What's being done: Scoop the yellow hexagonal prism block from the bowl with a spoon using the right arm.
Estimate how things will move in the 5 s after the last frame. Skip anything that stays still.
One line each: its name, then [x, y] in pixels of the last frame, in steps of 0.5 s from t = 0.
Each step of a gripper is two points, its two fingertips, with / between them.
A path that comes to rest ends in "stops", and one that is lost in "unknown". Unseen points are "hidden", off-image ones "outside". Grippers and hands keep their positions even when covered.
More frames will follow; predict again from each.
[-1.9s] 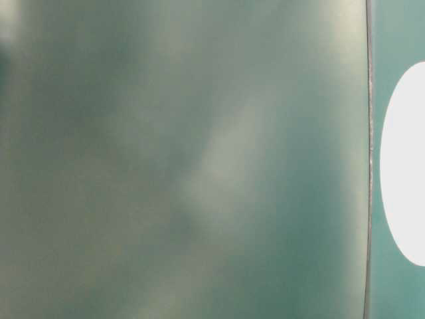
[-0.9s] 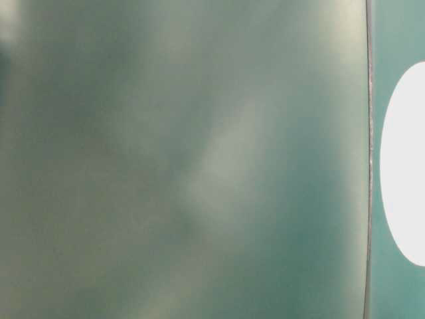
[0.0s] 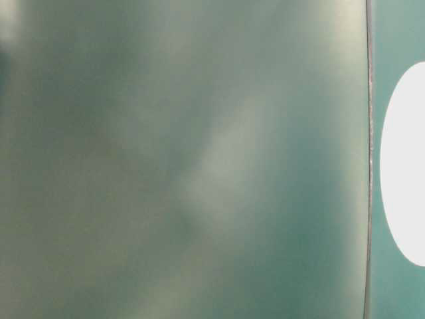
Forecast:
red plastic spoon: hidden hidden [421, 45] [399, 47] [379, 50] [383, 58] [386, 66] [392, 75] [398, 87] [405, 108] [412, 128]
robot's right gripper: outside outside outside outside [316, 10]/[316, 25] [327, 49]/[329, 58] [345, 67]/[346, 72] [354, 71]/[355, 73] [375, 73]/[374, 75] [392, 92]/[389, 92] [401, 130]/[395, 125]

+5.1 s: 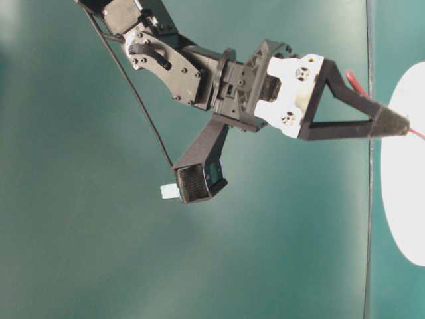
red plastic spoon: [414, 132] [420, 134] [418, 146] [411, 151] [378, 157] [348, 158] [321, 158] [296, 157] [291, 155] [295, 153] [297, 145]
yellow hexagonal block: hidden hidden [423, 193] [420, 200] [386, 199] [356, 198] [327, 197] [301, 197] [295, 195] [299, 192] [301, 183]
robot's right gripper: [399, 138]/[393, 132] [411, 145]/[402, 138] [411, 148]/[401, 139] [399, 145]/[390, 136] [354, 143]/[350, 136] [314, 140]/[315, 133] [293, 139]/[296, 133] [267, 136]/[273, 130] [263, 133]/[269, 129] [266, 132]/[272, 127] [267, 121]/[273, 117]

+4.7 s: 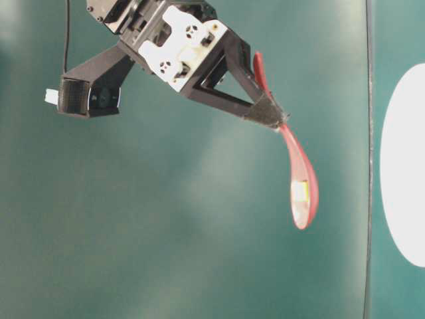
red plastic spoon: [296, 152] [297, 140] [300, 137] [304, 136] [310, 132] [307, 105] [311, 74] [359, 24] [423, 3] hidden hidden
yellow hexagonal block: [300, 191] [301, 178] [306, 175] [308, 173] hidden hidden hidden hidden hidden hidden hidden
robot's right gripper: [267, 130]/[273, 126] [268, 116]/[274, 113] [273, 112]/[278, 109] [272, 112]/[277, 110] [273, 111]/[277, 109] [276, 108]/[280, 106] [264, 42]/[269, 46] outside outside outside outside

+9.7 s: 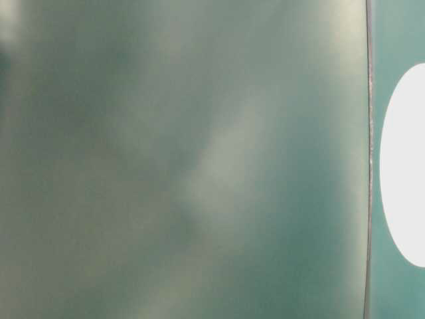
red plastic spoon: hidden hidden hidden hidden [408, 31] [373, 36] [356, 63] [356, 90] [373, 100] [384, 83] [394, 82]
robot's right gripper: outside outside outside outside outside outside [277, 31]/[285, 38] [314, 95]/[321, 96] [333, 92]/[340, 89] [348, 75]/[352, 72] [362, 79]/[364, 75]

